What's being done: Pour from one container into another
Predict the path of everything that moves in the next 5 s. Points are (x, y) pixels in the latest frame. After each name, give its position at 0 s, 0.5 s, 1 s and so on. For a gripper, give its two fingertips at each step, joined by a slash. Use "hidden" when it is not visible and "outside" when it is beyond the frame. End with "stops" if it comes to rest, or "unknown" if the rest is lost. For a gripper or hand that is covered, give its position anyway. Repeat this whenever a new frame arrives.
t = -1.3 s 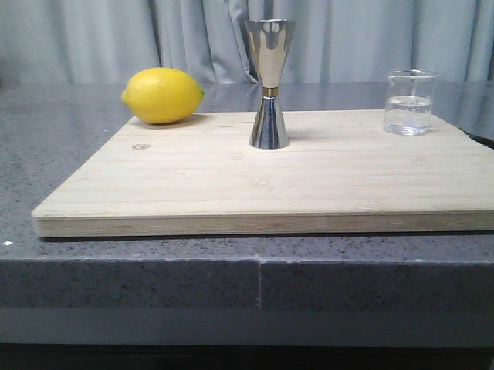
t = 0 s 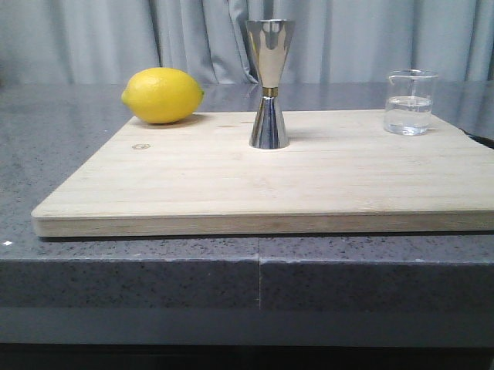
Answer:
robot's left gripper: outside outside outside outside outside outside outside outside outside outside (222, 49)/(246, 62)

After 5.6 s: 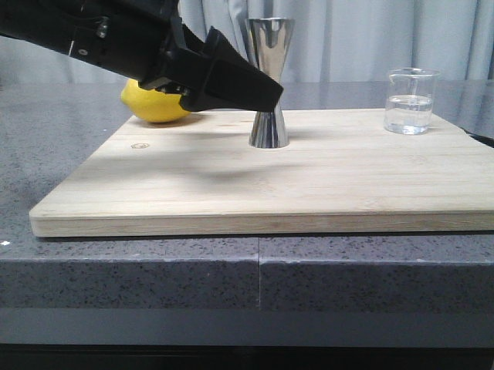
steel double-cone jigger: (269, 83) (269, 83) (269, 83) (269, 83) (269, 83) (269, 83) (269, 83) (269, 83) (271, 81) (278, 73) (287, 58)
robot's left gripper: (240, 78)/(268, 92) (241, 81)/(269, 90) (258, 89)/(284, 98) (284, 87)/(312, 98) (283, 95)/(308, 105) (273, 93)/(291, 100) (278, 91)/(292, 96) (279, 91)/(292, 95) (284, 89)/(292, 91) (290, 84)/(296, 86) (307, 55)/(312, 56)

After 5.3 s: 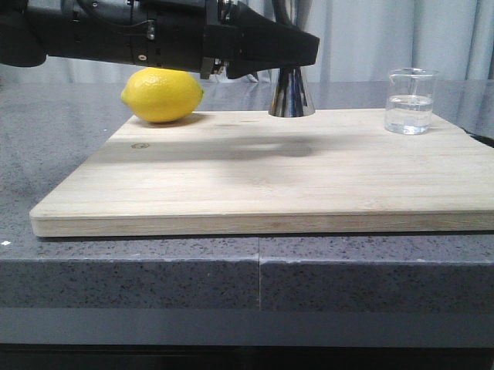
robot's right gripper: outside outside (453, 94)/outside (416, 95)/(476, 90) (392, 99)/(448, 96) (391, 91)/(447, 88) (391, 89)/(445, 85) (383, 84)/(436, 81) (377, 100)/(429, 96) stops

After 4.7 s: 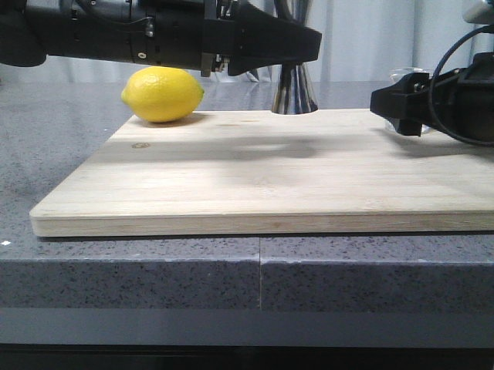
small clear glass beaker: (411, 102) (411, 102) (411, 102) (408, 99) (405, 97) (402, 94) hidden hidden hidden hidden hidden
robot's right gripper: (379, 102)/(426, 99) (379, 102)/(426, 99) (382, 100)/(424, 97) (384, 98)/(418, 96) (385, 97)/(415, 94) (378, 90)/(409, 86) (388, 47)/(420, 42) outside outside outside outside

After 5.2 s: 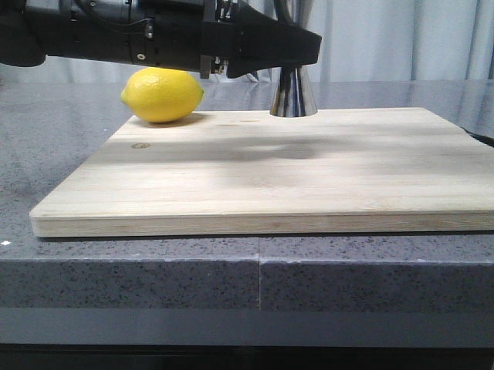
robot's left gripper: (311, 48)/(316, 49) (311, 49)/(316, 49) (311, 52)/(316, 52) (317, 57)/(322, 58) stops

